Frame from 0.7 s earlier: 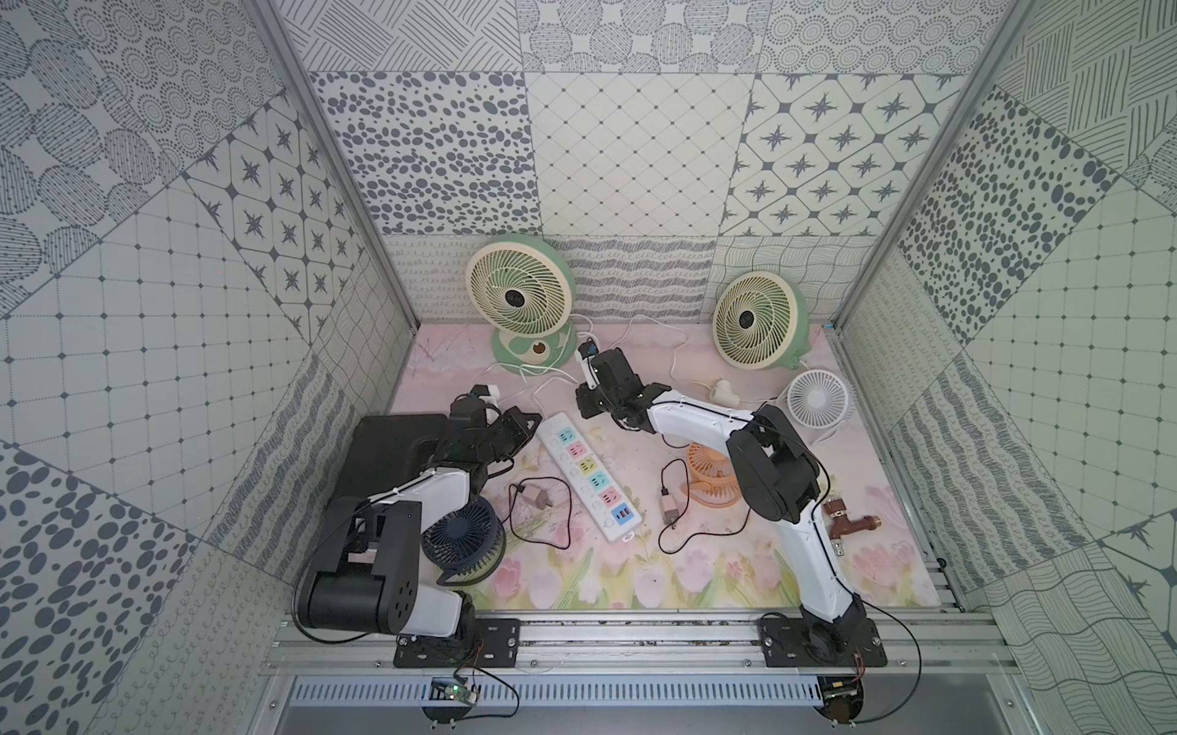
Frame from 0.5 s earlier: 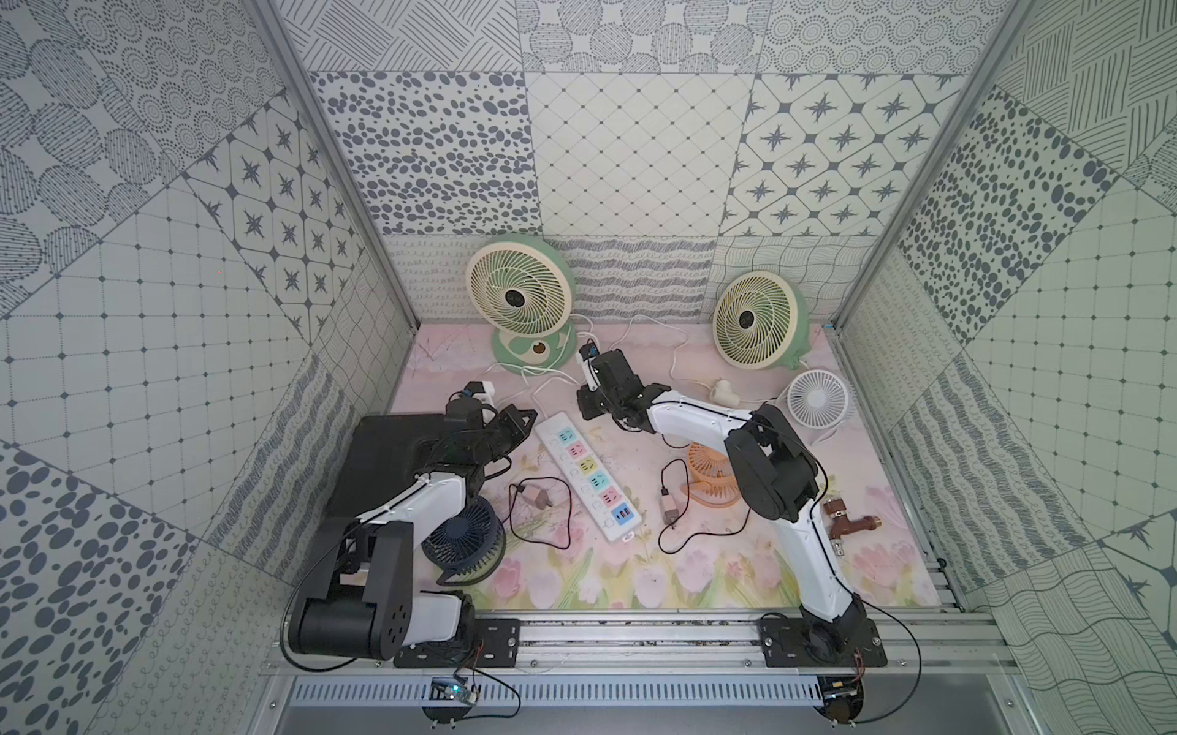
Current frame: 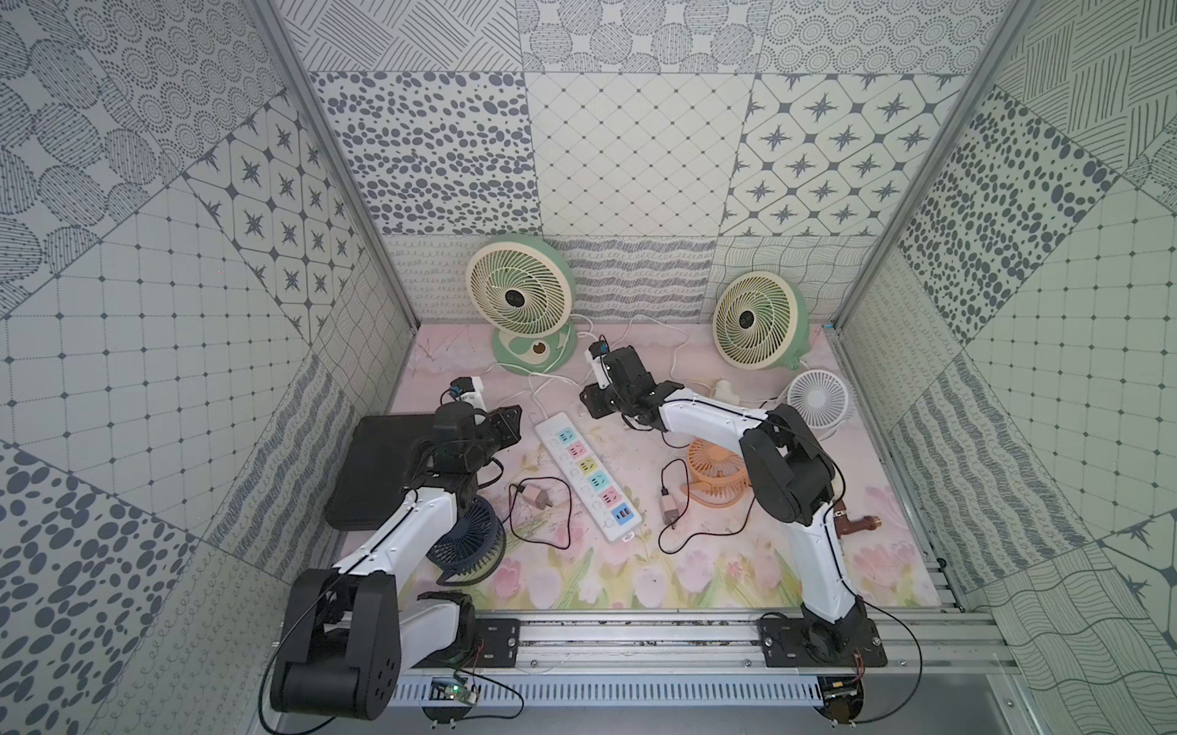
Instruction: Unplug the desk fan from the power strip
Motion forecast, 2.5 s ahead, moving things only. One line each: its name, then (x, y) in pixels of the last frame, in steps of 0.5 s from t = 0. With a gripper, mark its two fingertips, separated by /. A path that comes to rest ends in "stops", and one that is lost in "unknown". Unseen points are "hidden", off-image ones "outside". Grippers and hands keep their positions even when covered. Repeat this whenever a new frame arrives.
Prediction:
left gripper: (520, 410)/(519, 424) (519, 423)/(519, 440) (524, 433)/(525, 453) (530, 434)/(531, 455) stops
right gripper: (592, 413)/(583, 395) (673, 395)/(667, 376) (728, 414)/(726, 395) (748, 430)/(748, 410) stops

